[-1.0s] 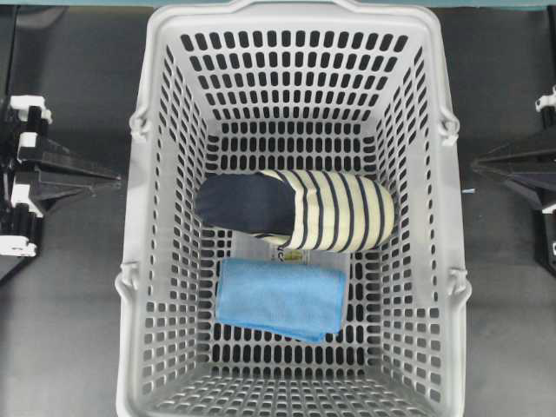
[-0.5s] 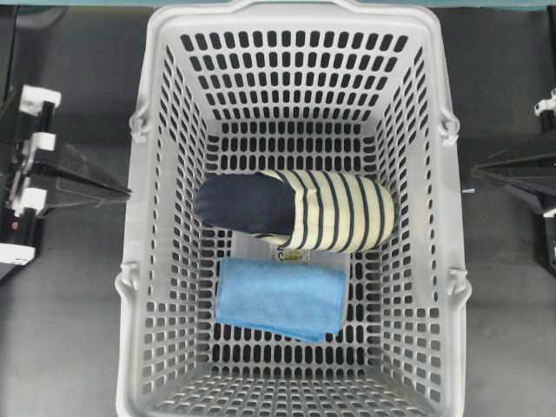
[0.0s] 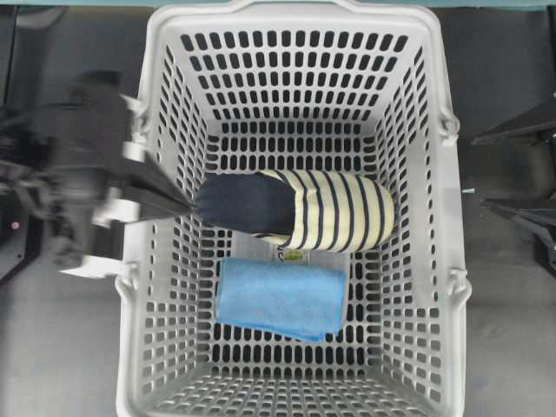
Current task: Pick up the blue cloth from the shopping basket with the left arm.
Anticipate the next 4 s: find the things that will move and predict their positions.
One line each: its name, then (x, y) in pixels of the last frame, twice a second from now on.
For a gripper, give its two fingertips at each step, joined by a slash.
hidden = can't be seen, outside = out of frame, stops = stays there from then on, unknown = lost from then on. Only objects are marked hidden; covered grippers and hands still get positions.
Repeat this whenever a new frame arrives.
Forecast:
blue cloth: (281, 298) (281, 298) (281, 298) (280, 298) (280, 297) (285, 280) (291, 267) (293, 261) (293, 258)
left gripper: (195, 206)/(193, 211) (235, 224)/(229, 268) (267, 242)/(258, 312) (266, 261)/(260, 306) (265, 279)/(262, 298) (266, 261)/(264, 272) (266, 248)/(266, 256) (267, 241)/(266, 250) (267, 239)/(266, 248)

